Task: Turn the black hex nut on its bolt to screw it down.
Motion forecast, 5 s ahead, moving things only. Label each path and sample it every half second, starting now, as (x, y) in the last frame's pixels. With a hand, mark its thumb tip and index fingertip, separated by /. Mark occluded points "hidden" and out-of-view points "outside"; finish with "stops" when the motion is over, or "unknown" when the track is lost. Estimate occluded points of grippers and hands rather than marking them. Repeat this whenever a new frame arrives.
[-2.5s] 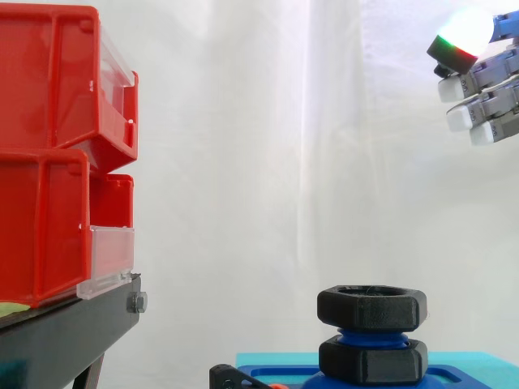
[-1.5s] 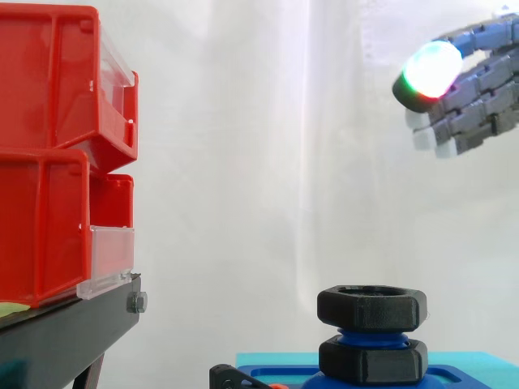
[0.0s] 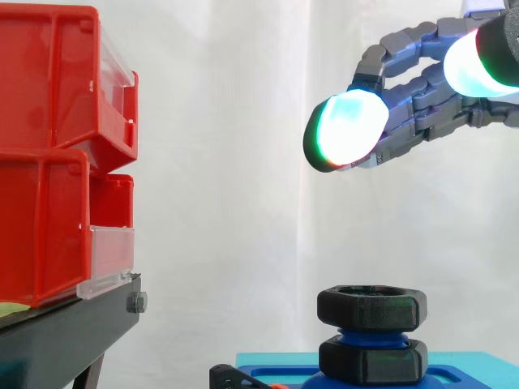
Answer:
robot hand with glowing fingertips: (450, 73)/(341, 156) (378, 91)/(278, 177) (359, 137)/(267, 216) (336, 210)/(253, 281) (343, 239)/(270, 305) (352, 258)/(277, 318) (347, 291)/(268, 354) (338, 284)/(260, 350) (352, 274)/(269, 345) (371, 264)/(284, 342) (367, 265)/(287, 335)

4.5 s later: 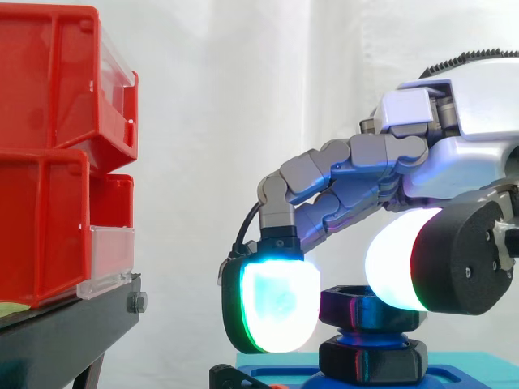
robot hand with glowing fingertips: (371, 264)/(284, 342) (367, 265)/(287, 335) (367, 267)/(293, 333) (365, 222)/(300, 328) (359, 169)/(299, 312) (350, 153)/(283, 285) (345, 154)/(272, 284) (348, 168)/(272, 300) (357, 187)/(285, 316) (361, 197)/(292, 324) (366, 203)/(299, 321)

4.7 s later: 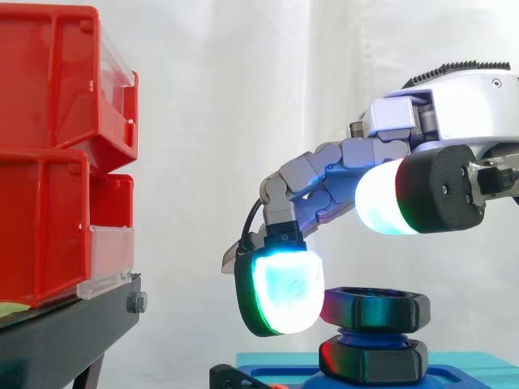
robot hand with glowing fingertips: (361, 199)/(294, 324) (369, 205)/(302, 319) (377, 209)/(310, 312) (373, 194)/(306, 292) (346, 150)/(270, 261) (355, 187)/(276, 302) (369, 217)/(289, 335) (377, 224)/(296, 345) (377, 228)/(298, 345) (378, 231)/(304, 339) (381, 232)/(311, 332)

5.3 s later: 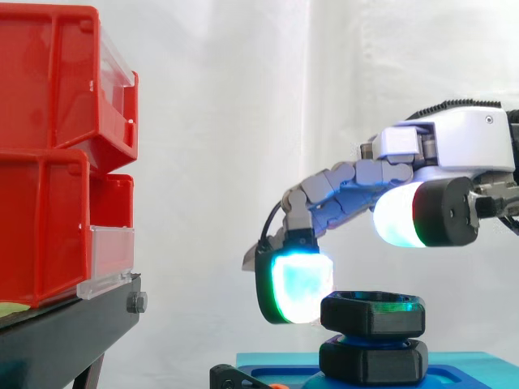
robot hand with glowing fingertips: (379, 216)/(305, 315) (359, 156)/(275, 264) (357, 163)/(268, 287) (376, 237)/(285, 357) (374, 235)/(289, 359) (372, 233)/(293, 361) (373, 231)/(299, 355) (376, 230)/(305, 344) (379, 229)/(311, 333) (376, 211)/(303, 314) (352, 162)/(273, 288)

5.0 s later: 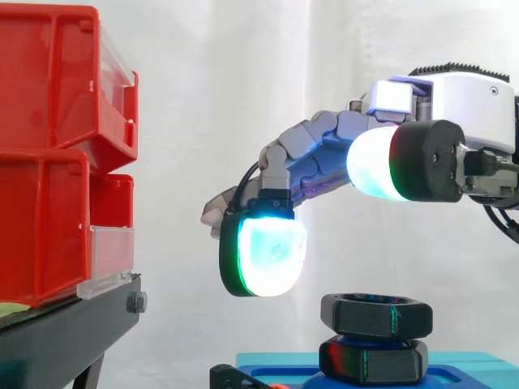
robot hand with glowing fingertips: (352, 162)/(273, 288) (360, 187)/(280, 323) (360, 205)/(285, 334) (362, 220)/(291, 342) (366, 224)/(298, 339) (369, 208)/(302, 318) (372, 192)/(306, 297) (365, 179)/(298, 295) (356, 167)/(288, 299) (363, 194)/(294, 326) (364, 209)/(299, 332)

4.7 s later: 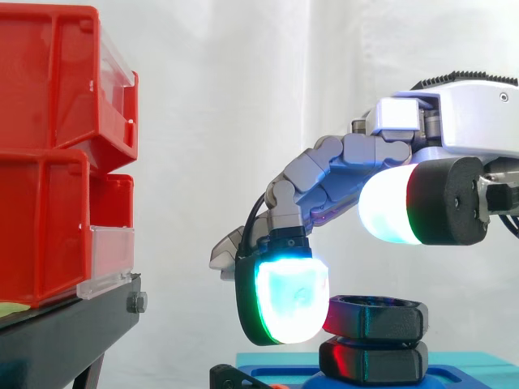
robot hand with glowing fingertips: (364, 205)/(297, 334) (364, 211)/(301, 331) (365, 218)/(305, 327) (358, 197)/(300, 303) (349, 169)/(293, 273) (344, 172)/(284, 284) (345, 189)/(285, 307) (351, 194)/(289, 313) (352, 205)/(294, 321) (351, 208)/(295, 326) (354, 203)/(293, 327)

